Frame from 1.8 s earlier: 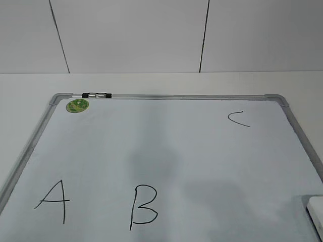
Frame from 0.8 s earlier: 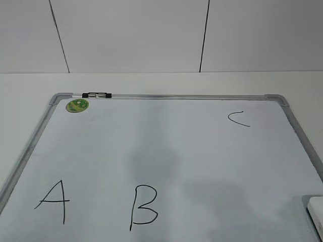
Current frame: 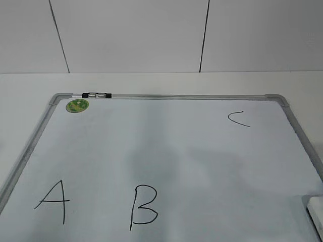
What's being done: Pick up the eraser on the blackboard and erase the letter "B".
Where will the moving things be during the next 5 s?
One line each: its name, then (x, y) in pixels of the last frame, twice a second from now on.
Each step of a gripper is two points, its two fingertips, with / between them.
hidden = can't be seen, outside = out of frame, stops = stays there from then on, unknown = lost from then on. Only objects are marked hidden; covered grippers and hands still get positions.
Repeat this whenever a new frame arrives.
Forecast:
robot's left gripper: outside outside (1, 115)/(13, 116) (27, 126)/(38, 127) (33, 134)/(44, 135) (35, 137)/(46, 137) (41, 137)/(42, 137) stops
robot's right gripper: outside (122, 48)/outside outside outside outside outside outside outside outside outside outside

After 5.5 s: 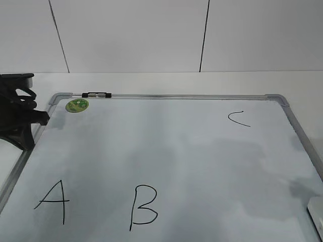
white board eraser: (318, 219) (318, 219) (318, 219) (319, 211) (318, 194) (292, 179) (238, 181) (206, 181) (162, 202) (135, 221) (162, 196)
robot's right gripper: outside (322, 241)/outside outside outside outside (283, 182)/(315, 180) (217, 180)/(246, 173) (189, 187)/(215, 177) (151, 206)/(177, 188) outside/(143, 227) (145, 209)/(172, 192)

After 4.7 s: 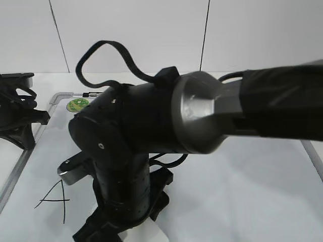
white board eraser: (130, 227) (185, 173) (183, 178) (128, 227) (151, 201) (175, 177) (188, 168) (227, 143) (261, 121) (279, 121) (289, 132)
robot's right gripper: outside/(148, 221) (173, 180)/(198, 171) (178, 178)/(202, 168) outside/(140, 227) (124, 229)/(152, 207) (171, 173)/(196, 163) (171, 175)/(196, 166) (205, 146)/(232, 142) (243, 120)/(271, 121) (258, 118)/(285, 120) (285, 159)/(313, 158)

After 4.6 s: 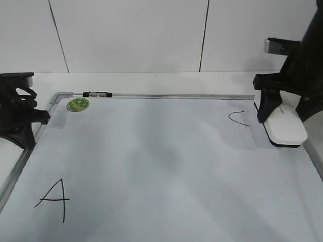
white board eraser: (281, 121) (290, 133) (300, 145) (305, 151) (305, 151) (304, 151) (300, 154) stops
robot's left gripper: (42, 136)/(43, 136) (42, 136)/(43, 136) (42, 136)/(43, 136) (42, 136)/(43, 136) (42, 136)/(43, 136) (42, 136)/(43, 136) (42, 136)/(43, 136) (42, 136)/(43, 136) (37, 136)/(49, 136) (7, 122)/(22, 123) outside
robot's right gripper: (261, 120)/(289, 122) (284, 159)/(312, 158) (290, 150)/(317, 152) (286, 153)/(313, 155) (287, 152)/(314, 153) (287, 152)/(314, 153) (284, 152)/(317, 154) (279, 108)/(308, 111) (275, 106)/(304, 111) (295, 76)/outside outside

